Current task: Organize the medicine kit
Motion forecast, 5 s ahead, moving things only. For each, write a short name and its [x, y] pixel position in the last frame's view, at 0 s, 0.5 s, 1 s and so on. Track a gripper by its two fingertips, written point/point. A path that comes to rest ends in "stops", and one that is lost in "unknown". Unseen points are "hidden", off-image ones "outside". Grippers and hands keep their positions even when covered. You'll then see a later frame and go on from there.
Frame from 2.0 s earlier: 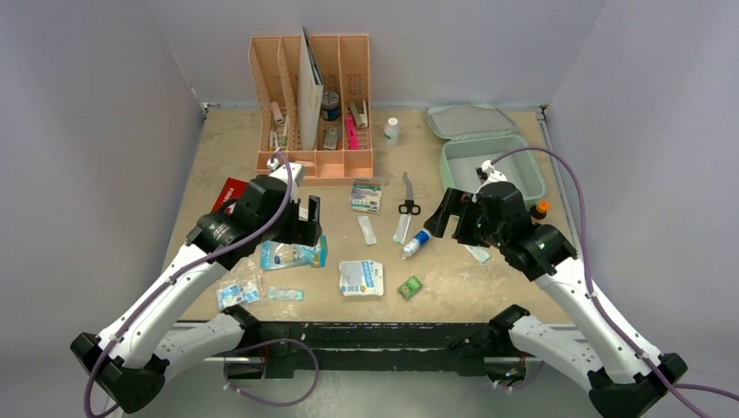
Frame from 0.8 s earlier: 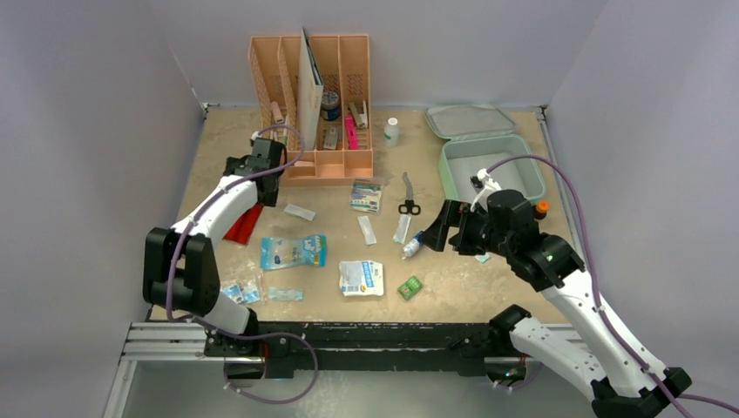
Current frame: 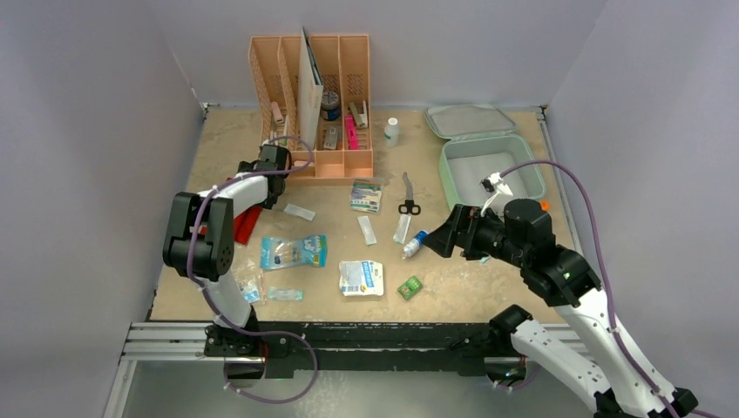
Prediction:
red zip pouch: [238, 211] [238, 211] [237, 211] [234, 210] [233, 207] [234, 196] [277, 198] [308, 209] [309, 219] [302, 219] [298, 219]
robot's left gripper: [231, 196]/[252, 203] [233, 199]/[249, 206] [231, 198]/[242, 202] [229, 200]/[233, 201] [224, 191]/[226, 192] [223, 174]/[224, 174] [270, 185]/[272, 185] [304, 199]/[305, 199] [306, 207]/[307, 207] [299, 205]/[300, 205] [294, 205]/[295, 205]
robot's right gripper: [423, 238]/[448, 238] [423, 238]/[449, 238] [426, 237]/[452, 238] [427, 237]/[453, 238] [429, 239]/[456, 240] [430, 229]/[460, 230] [436, 240]/[466, 238] [458, 235]/[485, 236] [456, 235]/[487, 240] [452, 239]/[481, 244] [446, 242]/[473, 249]

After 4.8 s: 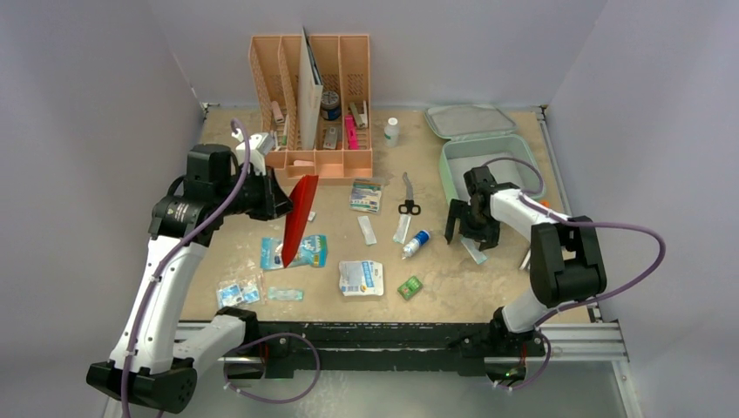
red zip pouch: [298, 219] [297, 219] [297, 218] [293, 218] [288, 217] [298, 215] [309, 216] [314, 219] stops
light blue bandage packet: [472, 248] [463, 251] [458, 253] [458, 252] [451, 237] [394, 217] [321, 216] [305, 217] [320, 217] [323, 218] hidden
robot's left gripper: [295, 205]/[296, 205] [294, 204]/[295, 204] [293, 204]/[295, 204] [293, 204]/[294, 204] [281, 206]/[282, 206] [290, 205]/[292, 204] [306, 206]/[307, 206] stops
robot's right gripper: [450, 241]/[478, 248] [442, 246]/[464, 255] [457, 252]/[466, 254] [460, 253]/[460, 253] [457, 241]/[457, 241] [396, 219]/[396, 219] [312, 215]/[312, 215] [307, 221]/[307, 221] [325, 217]/[325, 217] stops

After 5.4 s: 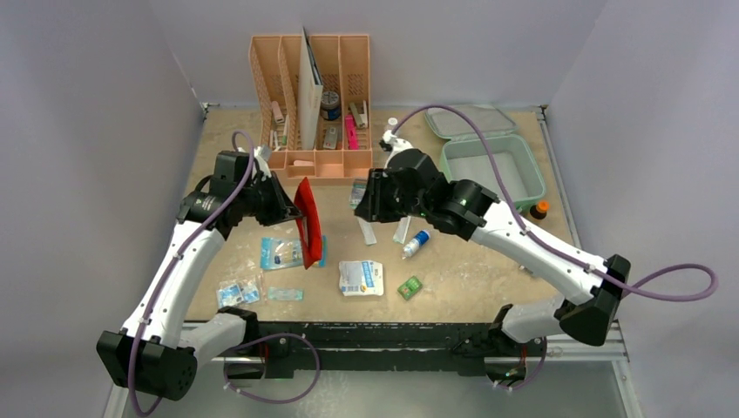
white and teal bandage packet: [402, 229] [402, 229] [401, 229] [401, 229] [399, 225] [373, 219] [334, 219] [320, 222] [317, 225] [314, 230] [310, 235]
robot's right gripper: [357, 210]/[366, 209] [394, 217]/[405, 217] [393, 227]/[404, 227] [396, 231]/[401, 231] [399, 224]/[399, 224] [384, 214]/[384, 214] [343, 220]/[343, 220] [311, 222]/[311, 222] [326, 228]/[326, 228] [321, 228]/[322, 228] [317, 233]/[322, 233]

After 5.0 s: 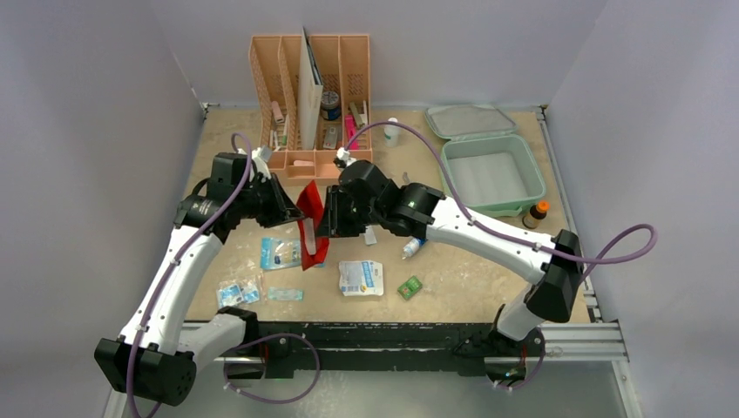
red zip pouch: [313, 225] [303, 228] [294, 230] [294, 230] [293, 230] [293, 230] [295, 229] [298, 229] [302, 230] [297, 231] [293, 232]
white and teal bandage packet: [309, 236] [299, 237] [290, 239] [289, 239] [289, 238] [289, 238] [290, 238] [294, 238] [298, 239] [293, 240] [288, 241]
white plaster strip: [367, 230] [367, 230] [367, 230] [367, 230] [370, 229] [373, 229] [373, 229] [372, 235] [373, 244] stops
robot's left gripper: [302, 215]/[303, 214] [295, 215]/[297, 214] [285, 219]/[286, 219] [283, 219]/[284, 219] [283, 219]/[284, 218] [283, 219]/[284, 218] [283, 219]/[285, 218] [288, 220]/[289, 220] [292, 219]/[293, 219] [286, 220]/[287, 219] [281, 222]/[283, 222]
robot's right gripper: [317, 233]/[323, 232] [353, 204]/[363, 203] [361, 224]/[373, 222] [359, 230]/[371, 227] [363, 232]/[370, 230] [370, 233]/[370, 233] [370, 225]/[370, 225] [367, 221]/[367, 221] [360, 212]/[365, 212] [367, 237]/[377, 235] [365, 246]/[373, 244]

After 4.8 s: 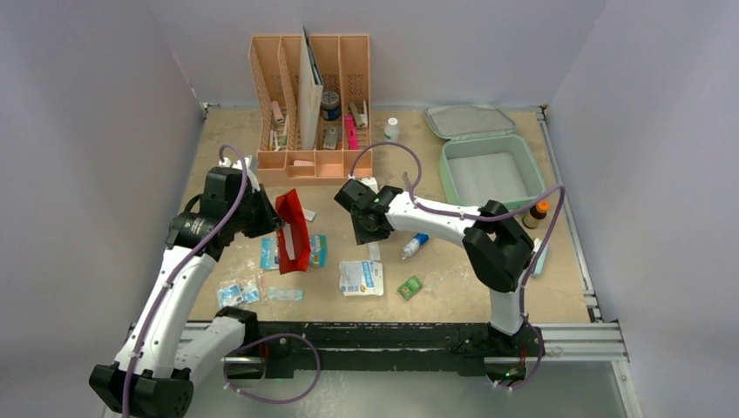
red zip pouch: [293, 232] [292, 232] [292, 232] [294, 232] [301, 232] [312, 225] [318, 227] [293, 226] [267, 226] [245, 215] [235, 208]
white and teal bandage packet: [289, 241] [288, 241] [288, 241] [289, 242] [296, 241] [310, 236] [315, 238] hidden hidden hidden hidden
white plaster strip: [373, 245] [373, 245] [373, 244] [364, 233] [350, 212] [315, 213] [316, 226] [290, 229] [264, 231] [243, 225] [236, 221]
robot's left gripper: [282, 222]/[284, 222] [281, 222]/[282, 222] [281, 222]/[283, 222] [283, 223]/[285, 222] [290, 221]/[291, 221] [302, 216]/[303, 215] [308, 215]/[309, 215] [306, 215]/[307, 214] [259, 221]/[260, 220] [231, 209]/[232, 208] [222, 202]/[224, 201]
robot's right gripper: [364, 241]/[373, 239] [369, 245]/[371, 245] [370, 243]/[370, 243] [361, 231]/[361, 231] [350, 215]/[350, 215] [316, 215]/[316, 215] [318, 228]/[318, 228] [316, 227]/[320, 227] [322, 212]/[330, 210] [315, 215]/[324, 209] [300, 217]/[310, 207]

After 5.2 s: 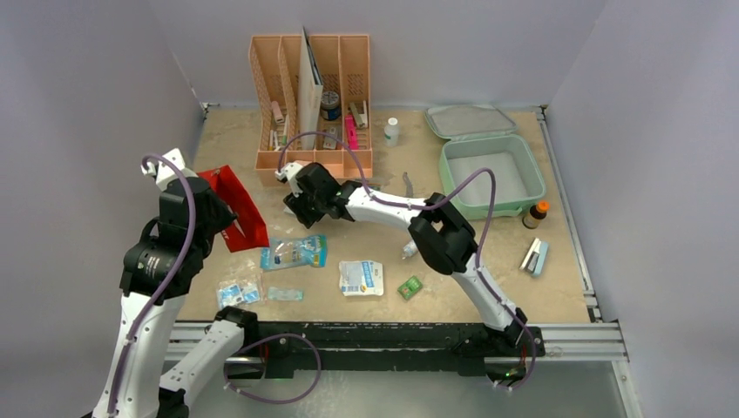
red zip pouch: [233, 208] [232, 210] [237, 212] [258, 216] [274, 218] [290, 219] [301, 221] [302, 220] [290, 214] [265, 202] [237, 187]
white plaster strip: [236, 222] [236, 225] [239, 227] [259, 231] [275, 231] [290, 232] [300, 232] [301, 230] [289, 225] [268, 215] [243, 202]
white plaster sachet: [299, 212] [300, 212] [303, 211] [323, 178] [316, 190] [308, 201] [304, 215] [303, 229] [292, 224] [270, 214] [246, 202]
robot's left gripper: [222, 203]/[224, 202] [221, 204]/[223, 204] [226, 206]/[227, 205] [248, 208]/[249, 207] [272, 211]/[273, 211] [284, 210]/[285, 209] [291, 211]/[292, 210] [292, 210]/[294, 209] [278, 205]/[279, 205] [254, 187]/[256, 186] [221, 177]/[222, 176]
robot's right gripper: [299, 220]/[309, 210] [301, 219]/[304, 214] [305, 217]/[305, 217] [326, 189]/[326, 189] [331, 201]/[331, 201] [304, 217]/[304, 217] [308, 219]/[308, 219] [305, 221]/[311, 222] [305, 225]/[312, 225] [311, 249]/[317, 244] [297, 295]/[304, 285]

